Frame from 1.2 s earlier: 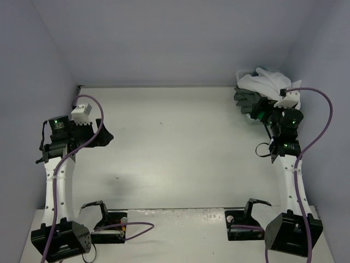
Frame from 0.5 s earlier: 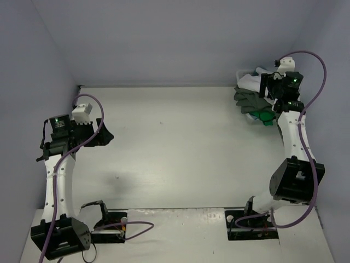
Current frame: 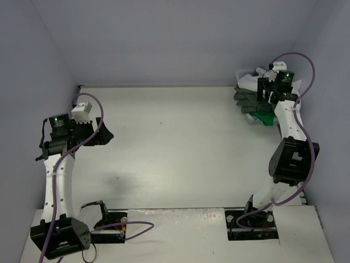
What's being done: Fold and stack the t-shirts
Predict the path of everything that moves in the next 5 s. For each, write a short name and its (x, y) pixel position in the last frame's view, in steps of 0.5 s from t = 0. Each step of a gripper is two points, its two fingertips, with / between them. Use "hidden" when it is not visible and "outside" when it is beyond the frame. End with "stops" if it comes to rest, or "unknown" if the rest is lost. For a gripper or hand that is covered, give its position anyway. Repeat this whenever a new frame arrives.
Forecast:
white t-shirt: (270, 87) (270, 88) (245, 100) (219, 112) (193, 124) (188, 156) (188, 159) stops
robot's left gripper: (97, 137)/(111, 136) (96, 137)/(111, 136) (96, 136)/(111, 136) (95, 136)/(110, 135) (94, 137)/(109, 136) (94, 137)/(109, 136) (104, 137)/(117, 138) (128, 134)/(139, 142) (125, 129)/(138, 137) stops
robot's right gripper: (261, 95)/(277, 96) (269, 96)/(273, 97) (262, 96)/(262, 96) (242, 70)/(242, 70) (213, 79)/(213, 79) (203, 127)/(211, 123) (199, 126)/(207, 120) (202, 158)/(207, 150) (210, 154)/(214, 144) (206, 157)/(209, 147) (202, 157)/(204, 151)

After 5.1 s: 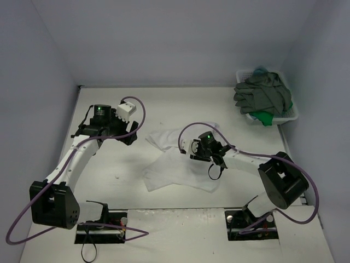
robot's left gripper: (124, 130)/(136, 138) (125, 132)/(138, 140) (136, 123)/(148, 134) (151, 128)/(159, 141) (159, 133)/(164, 148) (158, 136)/(161, 148) (159, 132)/(162, 143) (162, 135)/(163, 135) (160, 132)/(161, 132) (152, 103)/(153, 104) (159, 130)/(164, 141)
robot's right gripper: (202, 156)/(204, 151) (203, 153)/(203, 153) (205, 141)/(205, 141) (209, 139)/(209, 139) (209, 141)/(209, 141) (209, 141)/(209, 141) (209, 141)/(209, 141) (210, 141)/(210, 141) (211, 133)/(211, 133) (214, 108)/(214, 108) (211, 117)/(211, 117)

